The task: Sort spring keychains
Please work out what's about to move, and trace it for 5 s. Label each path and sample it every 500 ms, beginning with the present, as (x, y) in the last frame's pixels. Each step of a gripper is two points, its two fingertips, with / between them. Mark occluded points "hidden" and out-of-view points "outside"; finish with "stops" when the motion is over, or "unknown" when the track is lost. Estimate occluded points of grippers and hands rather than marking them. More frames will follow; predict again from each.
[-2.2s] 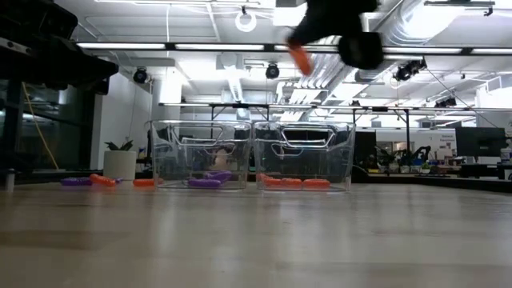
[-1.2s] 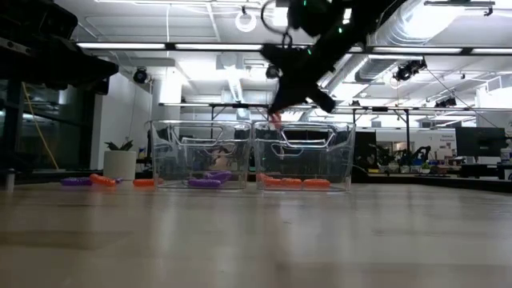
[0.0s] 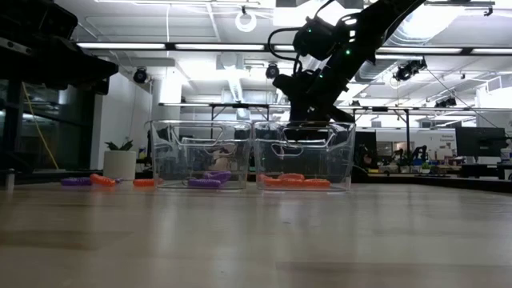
robot's right gripper: (287, 134)/(294, 138) (295, 98)/(301, 104) (324, 46)/(327, 54) (448, 28)/(449, 33) outside outside outside outside outside outside outside

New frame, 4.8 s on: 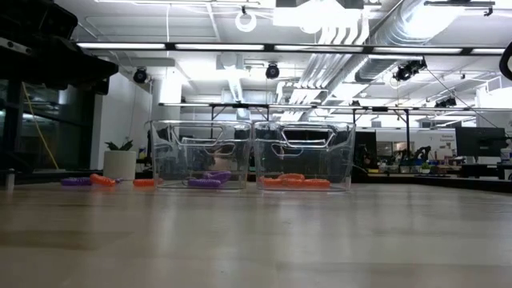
purple spring keychain: hidden hidden (397, 94) (291, 73) (243, 81) (226, 117) (226, 163) (227, 179) stops
robot's right gripper: outside outside (418, 92)/(418, 92) (276, 50)/(276, 50) (236, 63)/(236, 63) (224, 100)/(224, 100) (223, 98)/(226, 105) (225, 74)/(229, 88) (244, 36)/(244, 37) (297, 19)/(297, 20) (334, 36)/(334, 36)

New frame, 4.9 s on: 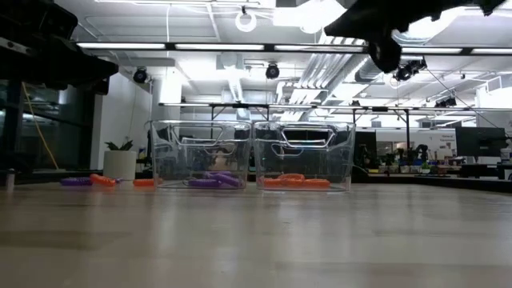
robot's left gripper: (117, 63)/(117, 63) (117, 63)/(117, 63) (117, 63)/(117, 63) (117, 63)/(117, 63) (117, 63)/(117, 63) (117, 63)/(117, 63) (117, 63)/(117, 63) (117, 63)/(117, 63) (117, 63)/(117, 63) (116, 56)/(116, 56) (121, 52)/(121, 52)
robot's right gripper: (326, 30)/(326, 30) (352, 50)/(352, 50) (383, 38)/(383, 38) (403, 53)/(403, 53) (433, 49)/(433, 49) (412, 74)/(412, 74) (406, 77)/(406, 77) stops

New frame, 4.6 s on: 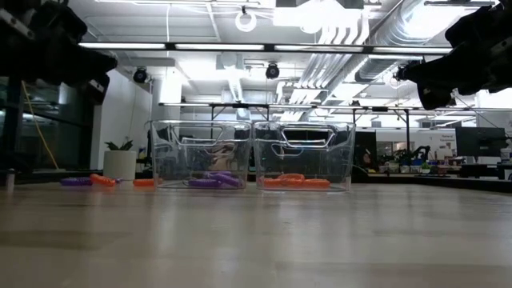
robot's left gripper: (116, 52)/(116, 52) (123, 53)/(123, 53) (129, 56)/(129, 56) (130, 71)/(130, 71) (120, 115)/(120, 115) (112, 138)/(118, 138) (116, 151)/(122, 151) (112, 169)/(116, 170) (112, 172)/(116, 175) (114, 176)/(118, 178) (112, 182)/(113, 183)

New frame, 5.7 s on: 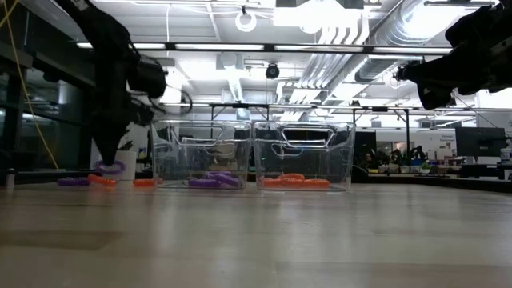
purple spring keychain: (110, 167) (156, 124) (186, 114) (198, 164) (199, 176) stops
robot's left gripper: (114, 160)/(114, 160) (160, 111)/(160, 111) (189, 95)/(189, 95) (197, 111)/(201, 102) (188, 113)/(195, 101) (146, 124)/(150, 120) (143, 142)/(145, 140) (142, 159)/(146, 158) (146, 169)/(151, 167) (140, 175)/(146, 173) (135, 181)/(141, 179)

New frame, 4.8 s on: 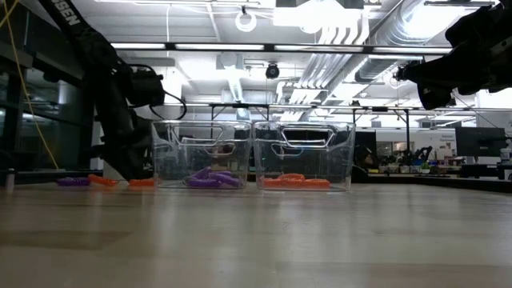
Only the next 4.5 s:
orange spring keychain: (143, 182) (139, 182) (133, 182) (132, 182) (131, 179) (131, 161) (150, 123) (184, 97) (238, 86) (279, 101)
robot's left gripper: (140, 177)/(146, 175) (127, 183)/(133, 182) (119, 184)/(125, 184) (121, 184)/(122, 184) (121, 178)/(121, 178) (127, 151)/(127, 151) (146, 115)/(146, 115) (177, 89)/(177, 89) (234, 76)/(234, 76) (274, 93)/(274, 93)

